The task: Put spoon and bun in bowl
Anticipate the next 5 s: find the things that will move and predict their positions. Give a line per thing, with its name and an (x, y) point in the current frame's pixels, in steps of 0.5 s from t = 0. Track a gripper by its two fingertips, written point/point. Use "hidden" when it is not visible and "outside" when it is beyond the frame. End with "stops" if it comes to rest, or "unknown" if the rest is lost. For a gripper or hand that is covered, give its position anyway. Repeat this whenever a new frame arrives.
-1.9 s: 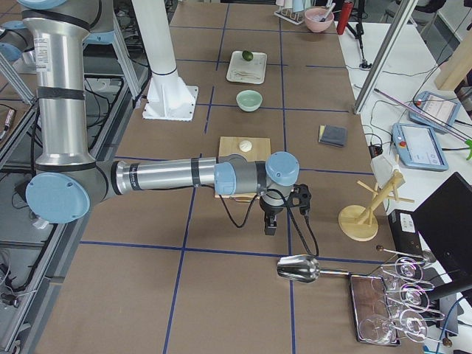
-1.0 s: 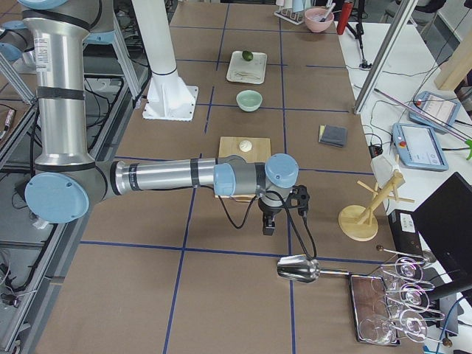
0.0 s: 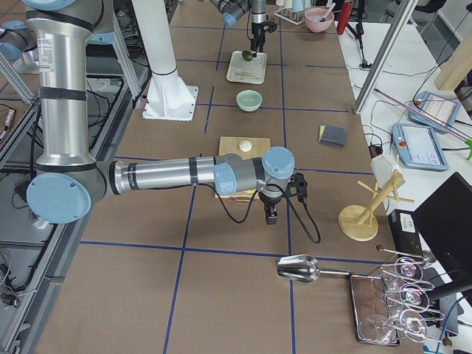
white spoon: (248, 74) (248, 74) (248, 74) (248, 74) (249, 74) (250, 75) (253, 85) (255, 91) (256, 97) stops
robot's left gripper: (260, 53)/(254, 58) (255, 64)/(249, 70) (254, 70)/(248, 76) (253, 74)/(249, 78) (251, 76)/(250, 77) (253, 77)/(253, 78) (257, 85)/(257, 86) (259, 91)/(258, 92) (261, 85)/(257, 91) (270, 66)/(264, 72) (272, 57)/(265, 63)
robot's right gripper: (265, 195)/(268, 219) (263, 195)/(266, 219) (262, 195)/(266, 218) (261, 195)/(265, 218) (262, 195)/(265, 218) (262, 194)/(266, 217) (262, 194)/(265, 217) (261, 193)/(265, 216) (264, 182)/(267, 204) (260, 146)/(260, 165) (245, 131)/(243, 146)

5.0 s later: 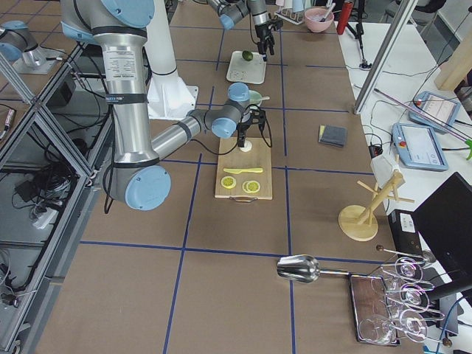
white round bun: (246, 145) (246, 145) (246, 145) (246, 145) (246, 144) (246, 137) (246, 122) (245, 108) (245, 102) hidden hidden
robot's left gripper: (272, 57)/(265, 62) (272, 56)/(265, 62) (271, 55)/(265, 61) (271, 54)/(265, 60) (271, 53)/(264, 59) (270, 52)/(264, 57) (268, 49)/(261, 54) (267, 49)/(261, 54) (267, 49)/(260, 54) (271, 34)/(263, 40) (277, 8)/(269, 15)
robot's right gripper: (244, 131)/(242, 147) (243, 137)/(241, 151) (245, 139)/(244, 152) (244, 142)/(244, 150) (244, 142)/(244, 150) (248, 134)/(247, 137) (252, 104)/(251, 108) (251, 91)/(249, 98) (252, 85)/(248, 99) (262, 110)/(258, 126) (276, 150)/(276, 170)

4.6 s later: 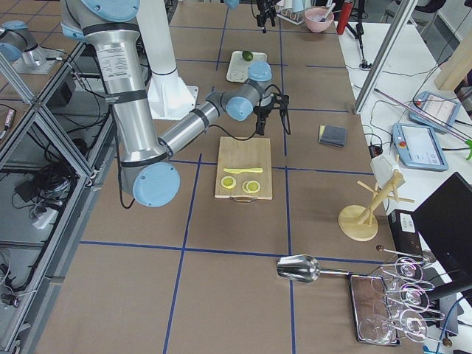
robot's left gripper: (273, 28)/(264, 35) (278, 3)/(270, 10) outside outside/(259, 0) stops
robot's right gripper: (265, 119)/(262, 135) (278, 161)/(278, 182) (272, 211)/(278, 237) (261, 226)/(266, 253) (257, 224)/(261, 249) (257, 223)/(261, 248) (256, 223)/(261, 248) (256, 224)/(261, 250) (257, 225)/(262, 250) (258, 224)/(263, 249) (265, 219)/(270, 244)

